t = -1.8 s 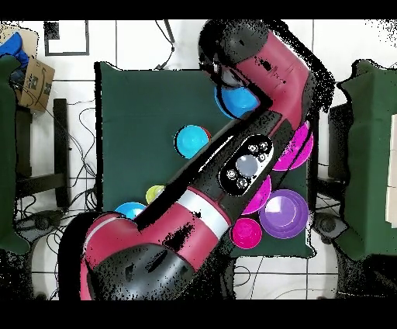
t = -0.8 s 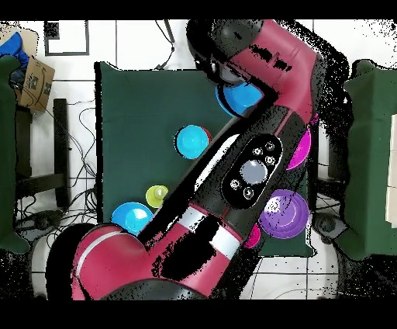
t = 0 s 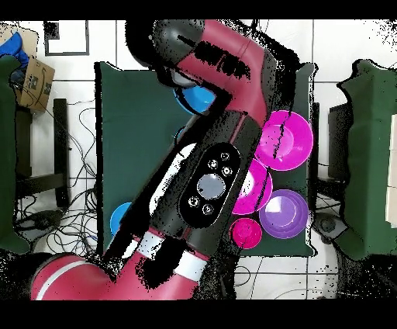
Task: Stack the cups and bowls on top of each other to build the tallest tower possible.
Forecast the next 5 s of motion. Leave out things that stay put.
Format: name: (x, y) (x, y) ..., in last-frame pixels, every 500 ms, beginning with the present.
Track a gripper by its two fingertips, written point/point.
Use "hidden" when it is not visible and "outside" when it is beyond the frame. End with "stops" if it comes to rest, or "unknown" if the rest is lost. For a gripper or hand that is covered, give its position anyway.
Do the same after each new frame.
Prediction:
blue bowl: (201, 88) (198, 92) (201, 96) (204, 99) (202, 102) (202, 105) (202, 108) (198, 114) (191, 120) (182, 124) (180, 131)
gripper: (184, 69)/(192, 68) (182, 74)/(190, 74) (188, 76)/(195, 75) (189, 80)/(197, 79) (187, 83)/(194, 83) (188, 91)/(194, 90) (188, 92)/(195, 92) (185, 100)/(192, 100) (181, 104)/(188, 105) (173, 107)/(180, 108) (171, 114)/(177, 115)

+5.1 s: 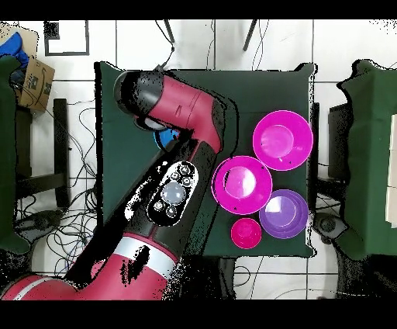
blue bowl: (179, 132) (188, 136) (189, 135) (188, 136) (185, 134) (185, 133) (190, 133) stops
gripper: (171, 114)/(177, 115) (179, 119)/(185, 120) (181, 116)/(187, 118) (180, 117)/(186, 118) (176, 117)/(182, 118) (173, 115)/(179, 116) (180, 111)/(186, 112) stops

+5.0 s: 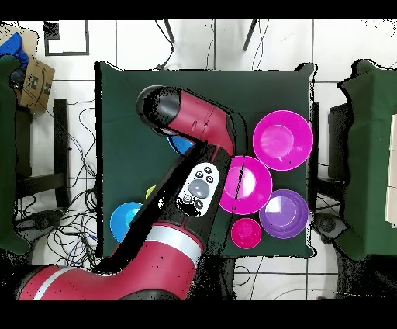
blue bowl: (192, 133) (190, 137) (187, 140) (186, 141) (185, 141) (187, 142) (189, 142) (191, 142) (191, 144) (190, 147) (189, 148)
gripper: (181, 113)/(187, 115) (180, 117)/(186, 118) (177, 122)/(183, 124) (175, 122)/(181, 123) (176, 123)/(182, 124) (177, 122)/(183, 124) (180, 123)/(186, 125) (182, 122)/(188, 124) (181, 124)/(187, 125) (179, 129)/(185, 131) (178, 130)/(184, 131)

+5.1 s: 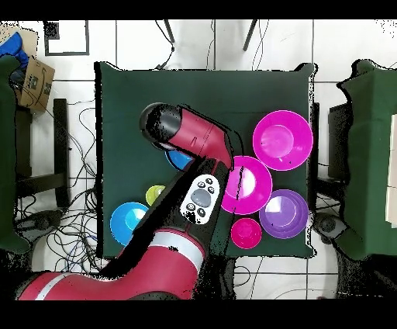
blue bowl: (189, 148) (191, 147) (192, 147) (192, 147) (192, 147) (192, 145) (192, 142) (194, 141) (194, 140) (197, 145) (194, 143)
gripper: (179, 129)/(184, 130) (181, 126)/(187, 128) (180, 125)/(186, 127) (177, 124)/(189, 128) (177, 123)/(189, 126) (177, 120)/(190, 124) (176, 116)/(189, 119) (176, 114)/(188, 117) (174, 111)/(187, 115) (170, 103)/(184, 107) (165, 93)/(180, 97)

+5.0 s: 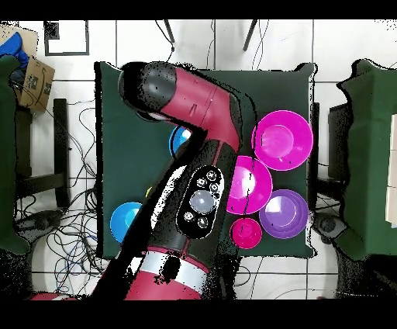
gripper: (165, 93)/(180, 97) (163, 85)/(178, 88) (161, 74)/(178, 77) (160, 59)/(178, 62) (164, 48)/(183, 51) (167, 38)/(186, 42) (173, 36)/(191, 39) (175, 36)/(194, 40) (172, 36)/(191, 40) (163, 42)/(180, 46) (159, 59)/(176, 65)

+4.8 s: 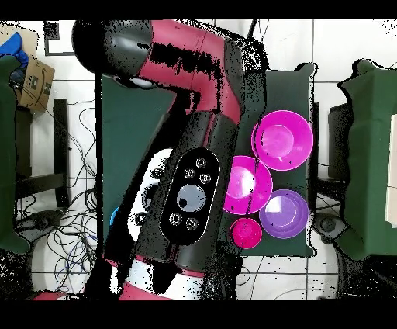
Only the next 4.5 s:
gripper: (158, 55)/(174, 60) (164, 65)/(179, 72) (172, 70)/(186, 79) (167, 74)/(181, 82) (166, 83)/(180, 91) (166, 93)/(179, 101) (169, 95)/(181, 103) (169, 95)/(181, 103) (168, 96)/(181, 104) (164, 99)/(177, 107)

